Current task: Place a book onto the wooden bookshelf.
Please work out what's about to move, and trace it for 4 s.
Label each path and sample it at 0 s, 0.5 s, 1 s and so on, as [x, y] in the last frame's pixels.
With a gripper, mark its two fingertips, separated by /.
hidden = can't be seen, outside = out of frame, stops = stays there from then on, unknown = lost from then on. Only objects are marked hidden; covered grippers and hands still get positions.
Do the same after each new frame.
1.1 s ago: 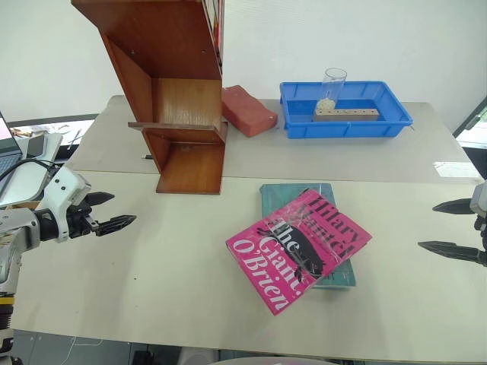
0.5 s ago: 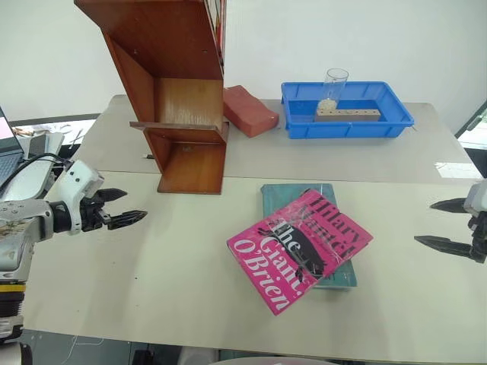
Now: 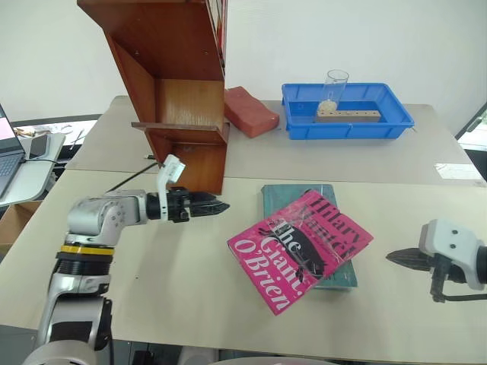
pink book: [298, 246] [294, 243] [286, 240] [274, 224] [279, 153] [253, 80] [228, 98] [212, 109] [205, 114]
left gripper: [217, 198]/[230, 206] [254, 230]/[250, 233] [272, 235]/[266, 240] [256, 228]/[252, 230] [249, 165]/[236, 155] [220, 68]/[213, 73] [200, 87]/[193, 92] [183, 101]/[177, 107] [163, 102]/[161, 119]
right gripper: [387, 256]/[386, 258] [348, 243]/[350, 245] [330, 221]/[331, 224] [331, 212]/[333, 214] [368, 187]/[369, 188] [360, 138]/[362, 141] [354, 128]/[356, 130] [348, 121]/[351, 124] [349, 117]/[352, 119]

